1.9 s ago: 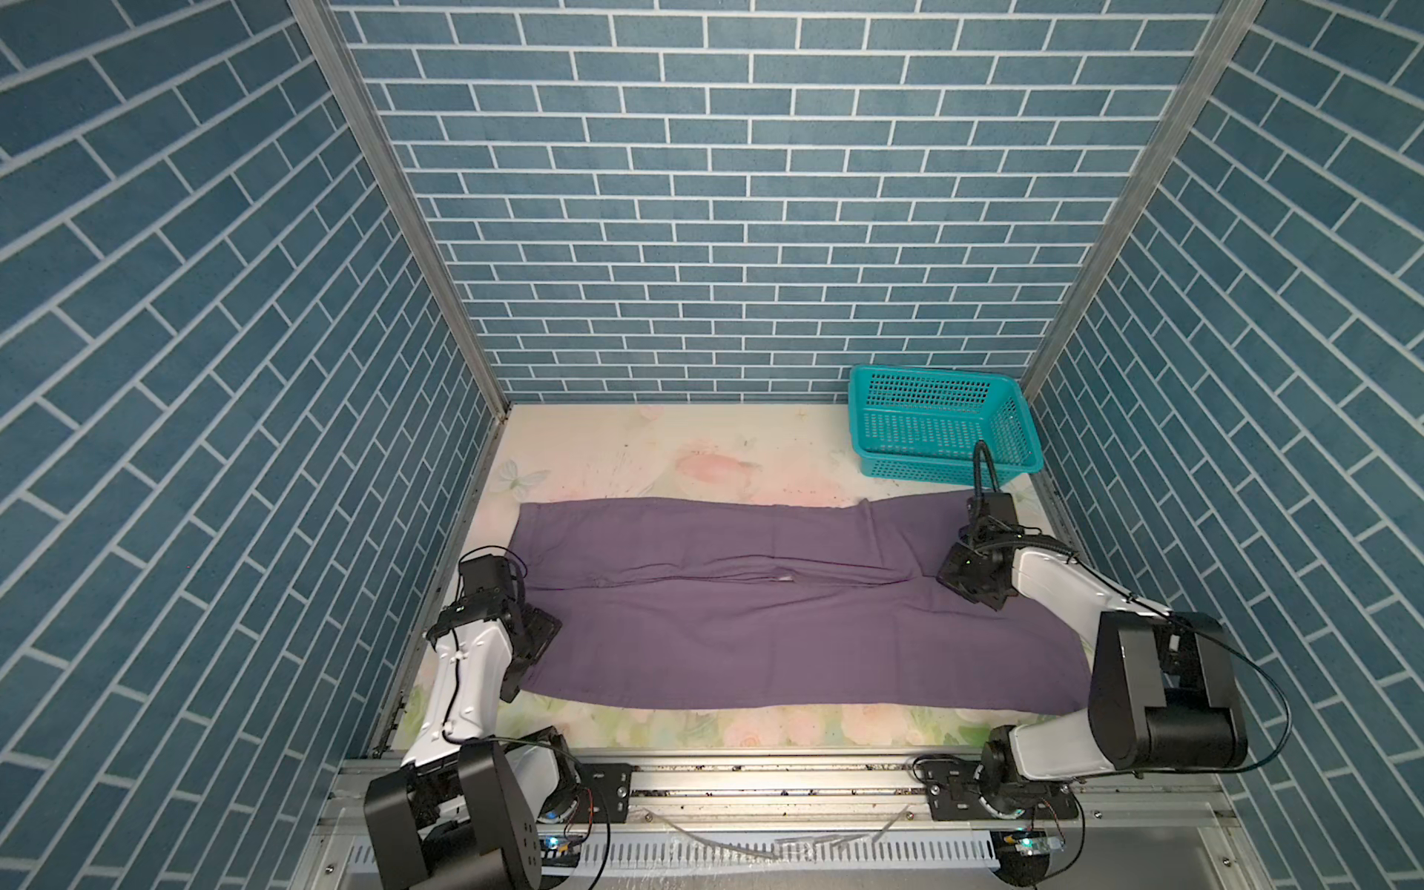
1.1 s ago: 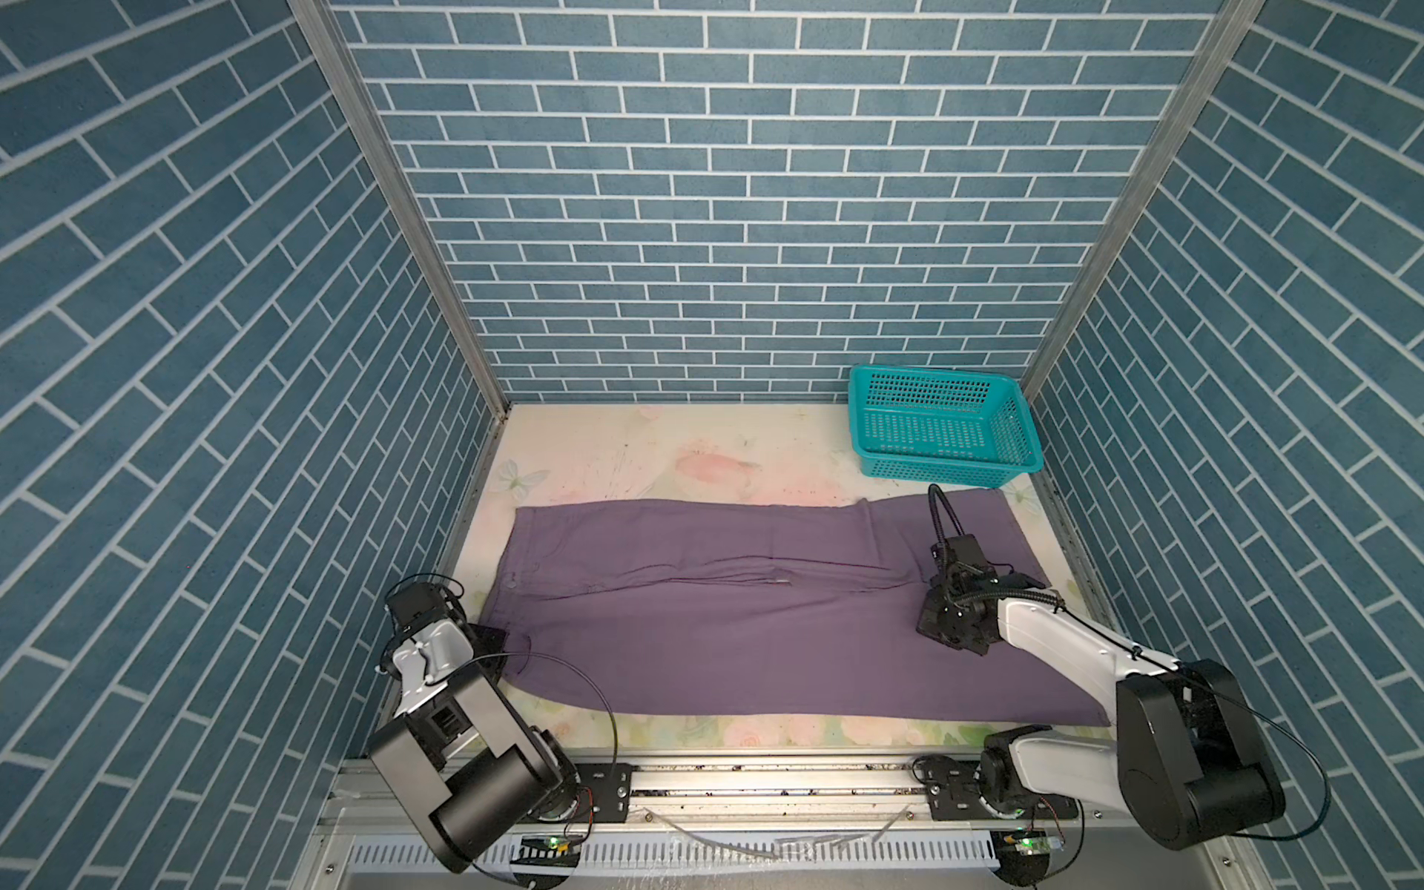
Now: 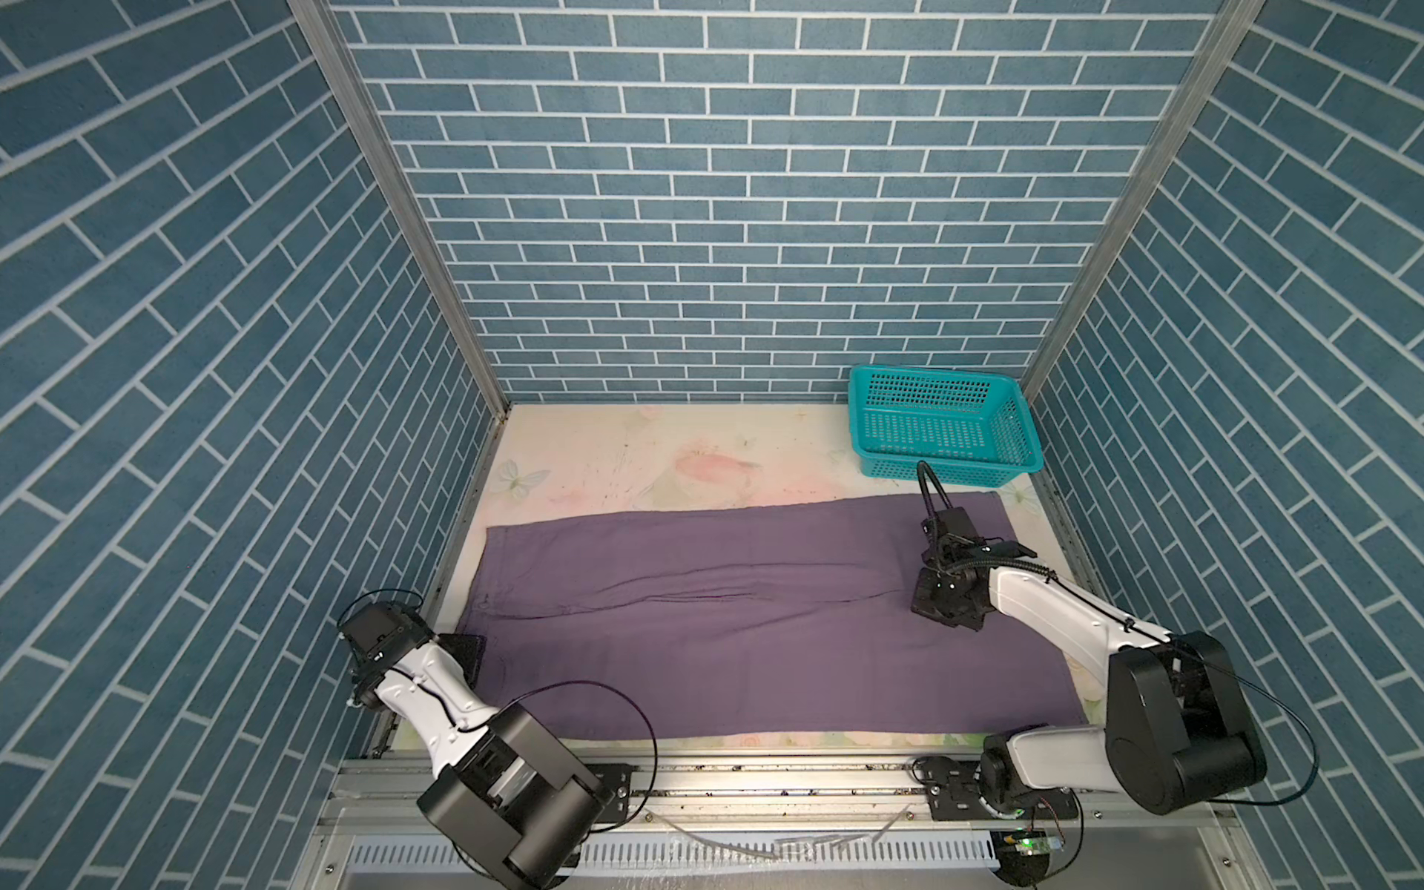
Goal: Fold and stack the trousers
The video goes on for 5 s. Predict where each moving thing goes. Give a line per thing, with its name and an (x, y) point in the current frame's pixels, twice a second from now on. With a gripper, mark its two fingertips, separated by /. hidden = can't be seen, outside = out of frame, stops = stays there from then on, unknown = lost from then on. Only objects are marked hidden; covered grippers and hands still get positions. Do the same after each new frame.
robot's left gripper: (465, 699)/(475, 655) (472, 697)/(482, 654) (476, 694)/(487, 651) (477, 687)/(490, 642) (483, 685)/(498, 641) (484, 687)/(499, 643) (488, 679)/(502, 636) (491, 679)/(504, 636) (492, 680)/(505, 636) (491, 692)/(508, 635) (477, 706)/(496, 649)
robot's right gripper: (931, 612)/(931, 612) (838, 552)/(843, 553) (733, 533)/(738, 533) (712, 493)/(718, 493) (727, 473)/(733, 474) (834, 505)/(849, 507) (998, 626)/(1051, 675) (1049, 673)/(1072, 739) (1054, 701)/(1059, 734) (1055, 695)/(1055, 696) (1051, 681)/(1051, 682)

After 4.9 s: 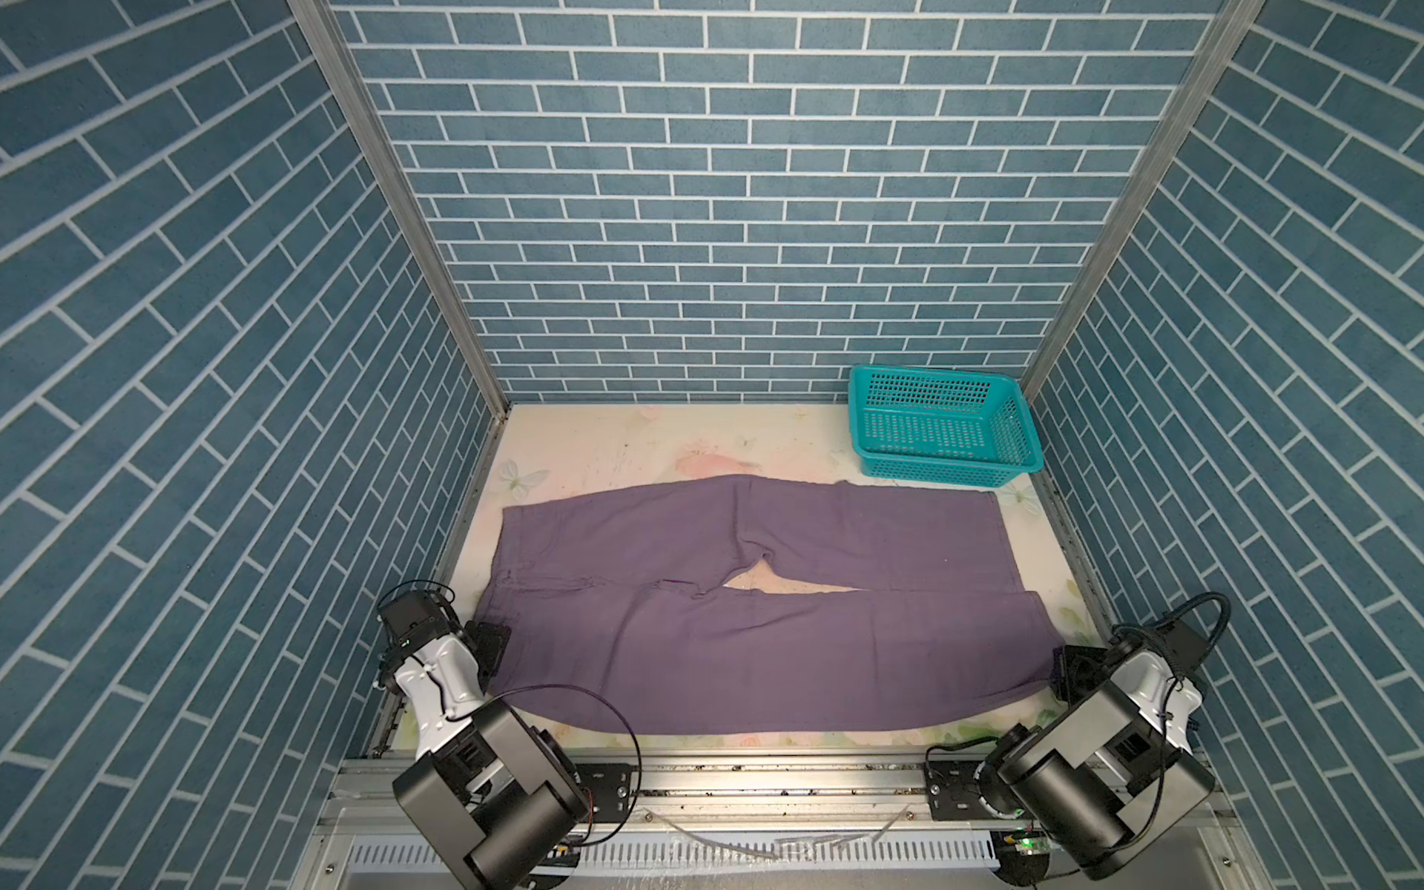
purple trousers: (765, 605) (762, 599) (756, 571) (745, 567) (734, 567) (725, 561) stops
robot's left gripper: (476, 708)/(497, 648) (483, 666)/(484, 665) (416, 624)/(417, 622) (403, 629)/(403, 627) (416, 595)/(417, 593) (432, 554)/(432, 553) (441, 556)/(442, 554) (443, 541)/(457, 519) (459, 505)/(476, 484) (535, 570)/(560, 550) (546, 595)/(570, 576)
robot's right gripper: (1051, 681)/(1052, 683) (1050, 678)/(1050, 679) (1066, 655)/(1066, 656) (1073, 564)/(1073, 565) (1033, 516)/(1034, 517) (1015, 487)/(1016, 488) (993, 493)/(993, 494) (974, 491)/(990, 504) (994, 480)/(1014, 496) (966, 544)/(983, 553) (950, 567)/(950, 567)

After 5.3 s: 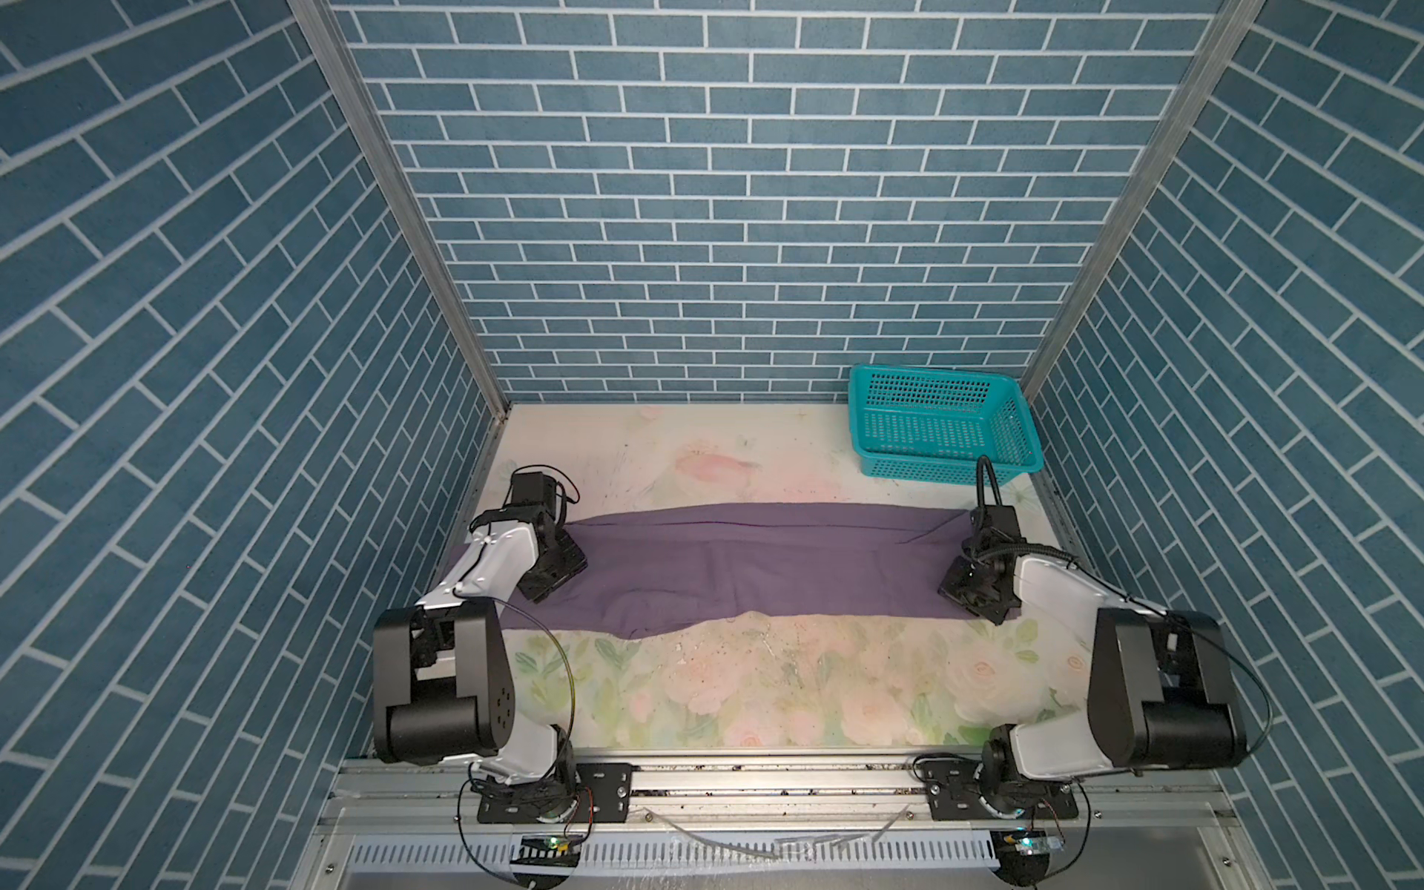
purple trousers: (721, 565) (728, 574) (735, 583) (736, 585) (736, 585) (736, 585) (731, 583) (726, 579) (703, 580) (679, 580) (669, 580)
robot's left gripper: (548, 589)/(573, 571) (591, 582)/(614, 571) (609, 562)/(629, 553) (625, 476)/(645, 469) (693, 518)/(714, 514) (825, 576)/(846, 579) (847, 604)/(867, 608) (869, 595)/(890, 598) (803, 534)/(822, 529) (684, 579)/(700, 568) (674, 590)/(692, 579)
robot's right gripper: (958, 604)/(958, 604) (984, 610)/(984, 610) (935, 590)/(935, 590) (931, 509)/(931, 509) (992, 575)/(1007, 586) (981, 634)/(1011, 663) (988, 635)/(996, 644) (1002, 599)/(1003, 600) (953, 548)/(955, 548) (818, 544)/(820, 544) (748, 594)/(749, 593)

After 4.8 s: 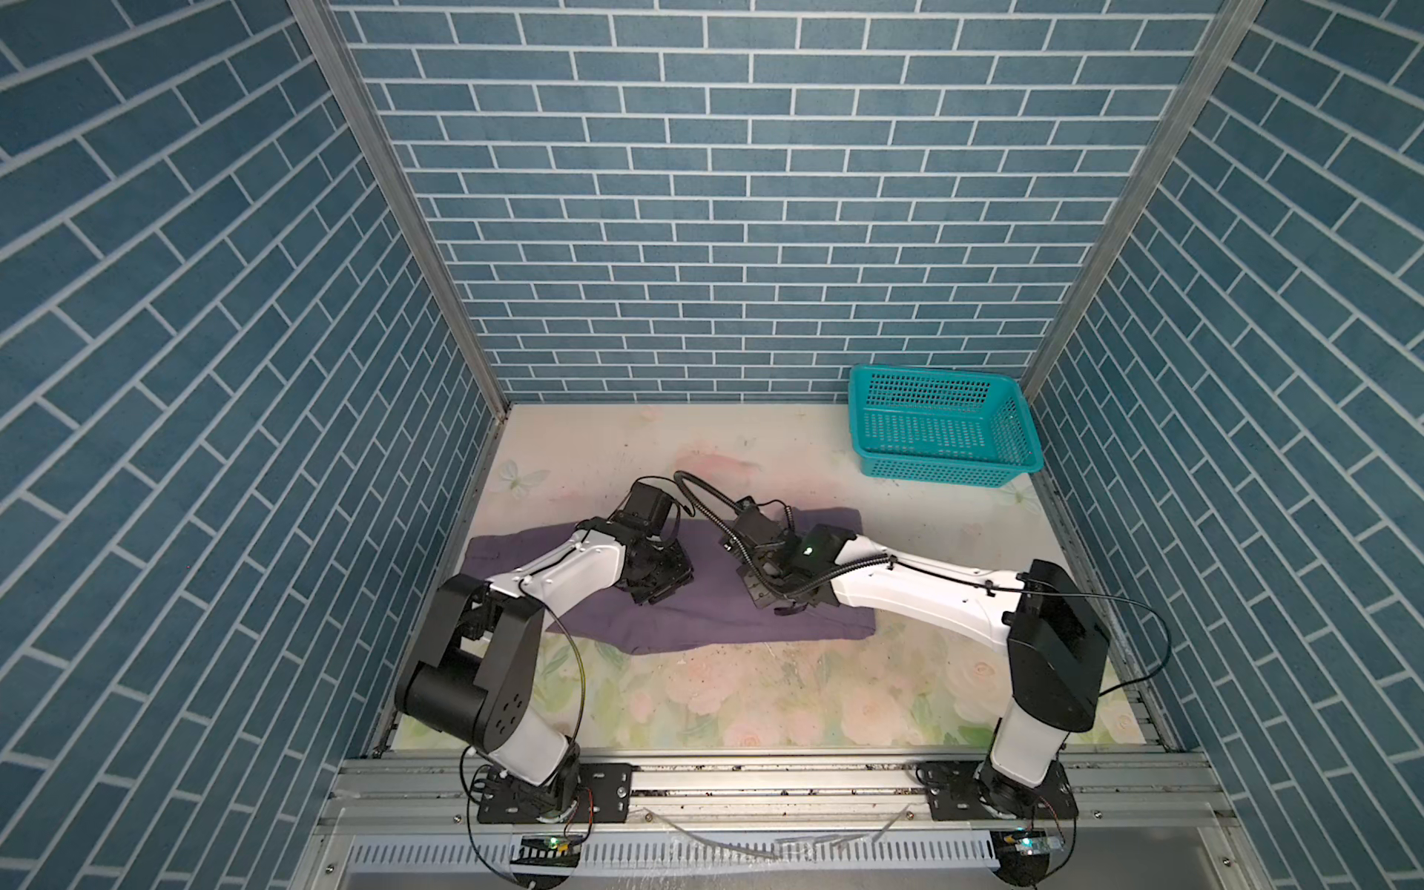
purple trousers: (670, 578) (668, 581) (668, 581) (668, 581) (668, 581) (664, 581) (659, 581) (659, 581) (669, 580) (814, 572) (846, 572)
robot's left gripper: (675, 589)/(691, 578) (665, 593)/(693, 576) (714, 544)/(750, 538) (757, 562)/(798, 587) (763, 575)/(771, 583) (745, 549)/(747, 550) (649, 588)/(683, 582) (619, 575)/(652, 562) (533, 598)/(562, 571) (533, 601)/(560, 574) (571, 605)/(594, 582)
robot's right gripper: (765, 569)/(767, 569) (733, 621)/(752, 603) (804, 557)/(830, 550) (860, 580)/(860, 580) (860, 580)/(861, 581) (860, 588)/(861, 589) (856, 588)/(863, 593) (843, 582)/(858, 591) (829, 576)/(830, 577) (982, 532)/(983, 532) (938, 492)/(939, 492)

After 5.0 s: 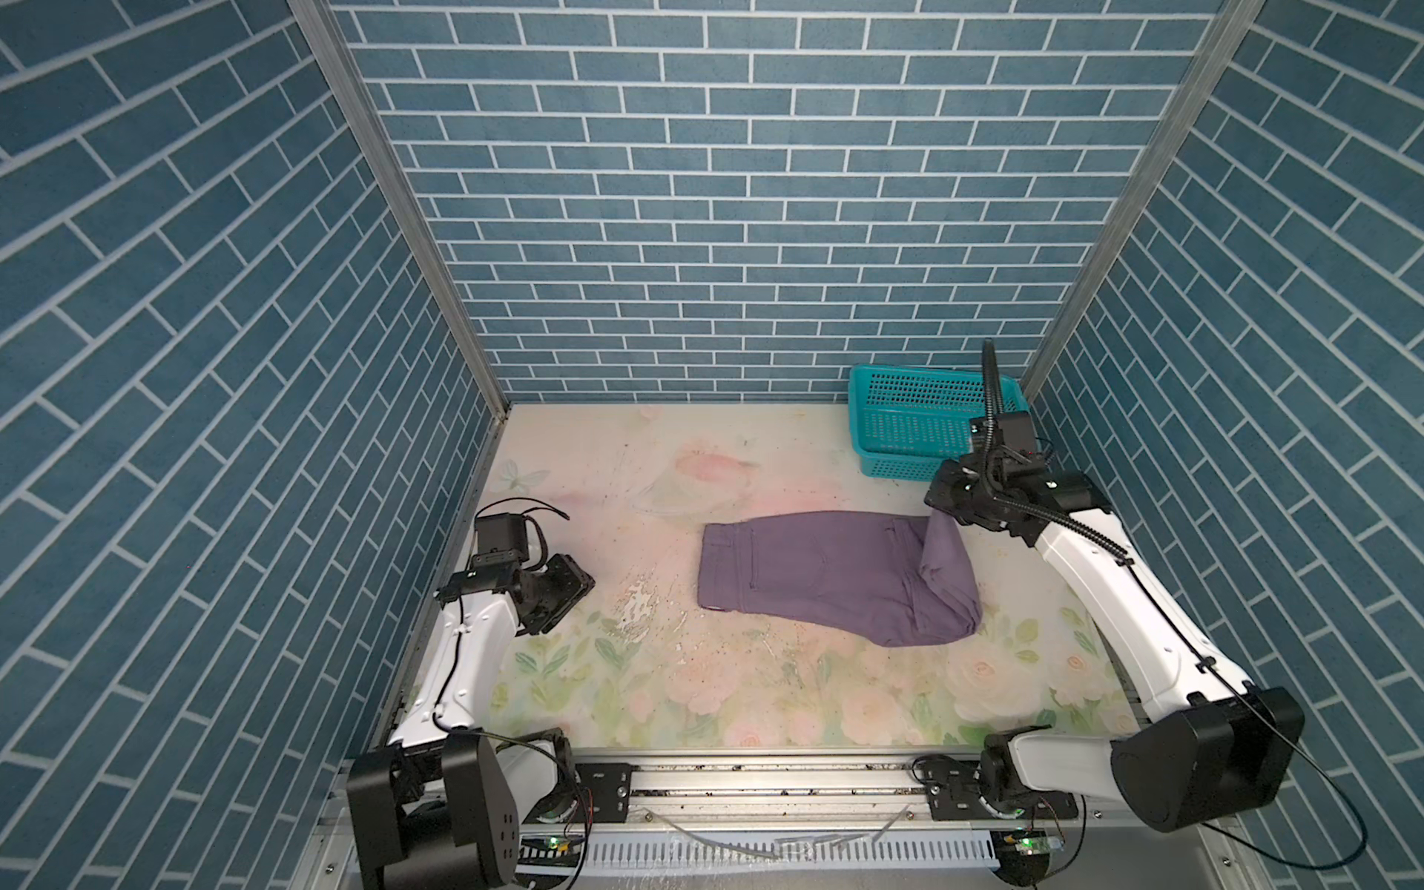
purple trousers: (846, 572) (828, 572) (810, 574) (799, 570) (799, 564) (797, 564) (785, 570) (668, 556) (668, 556) (663, 546) (641, 496)
robot's left gripper: (571, 605)/(594, 582) (594, 602)/(616, 583) (591, 605)/(614, 585) (589, 608)/(617, 585) (610, 572)/(640, 553) (756, 552)/(789, 551) (724, 580)/(753, 575) (591, 544)/(622, 529) (663, 580)/(700, 577) (671, 604)/(706, 600) (632, 540)/(661, 528)
robot's right gripper: (938, 492)/(939, 493) (840, 490)/(841, 490) (763, 504)/(764, 504) (707, 515)/(728, 516) (747, 427)/(769, 426) (878, 551)/(901, 554) (848, 596)/(867, 597) (740, 527)/(758, 527) (813, 515)/(834, 515) (832, 520)/(854, 522) (836, 527)/(859, 530)

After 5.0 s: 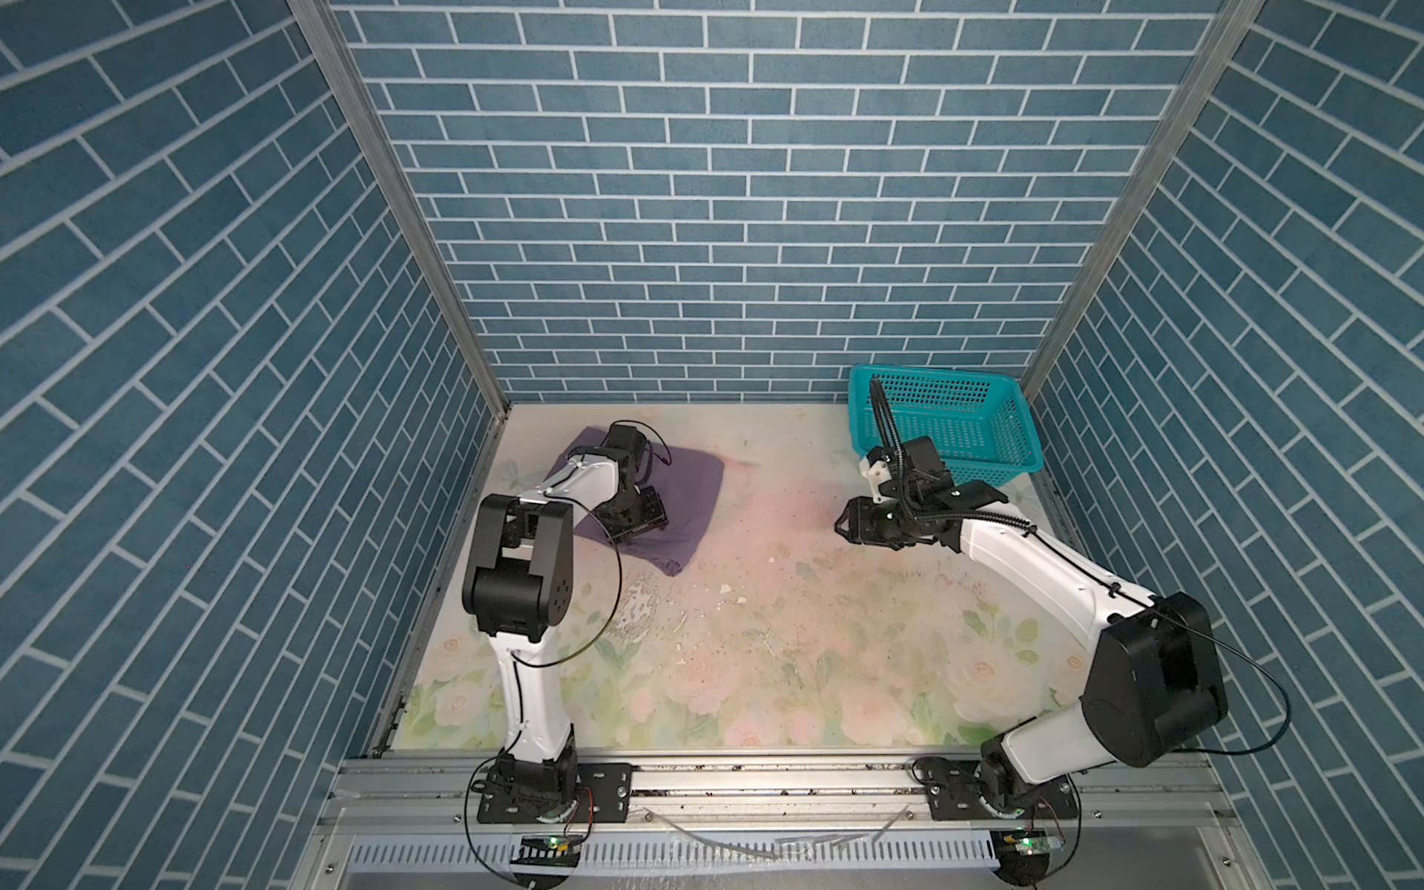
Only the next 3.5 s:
purple trousers: (641, 496) (624, 462) (620, 445) stops
robot's left gripper: (632, 540)/(661, 528) (625, 502)/(649, 485) (643, 475)/(663, 455) (602, 419)/(644, 384) (496, 533)/(560, 507) (506, 581)/(565, 562) (537, 519)/(591, 512) (541, 532)/(596, 526)
robot's right gripper: (836, 527)/(859, 530) (854, 525)/(877, 529) (867, 525)/(892, 530) (907, 483)/(964, 493) (961, 528)/(1026, 540) (972, 562)/(1034, 577) (984, 545)/(1041, 565) (944, 530)/(997, 537)

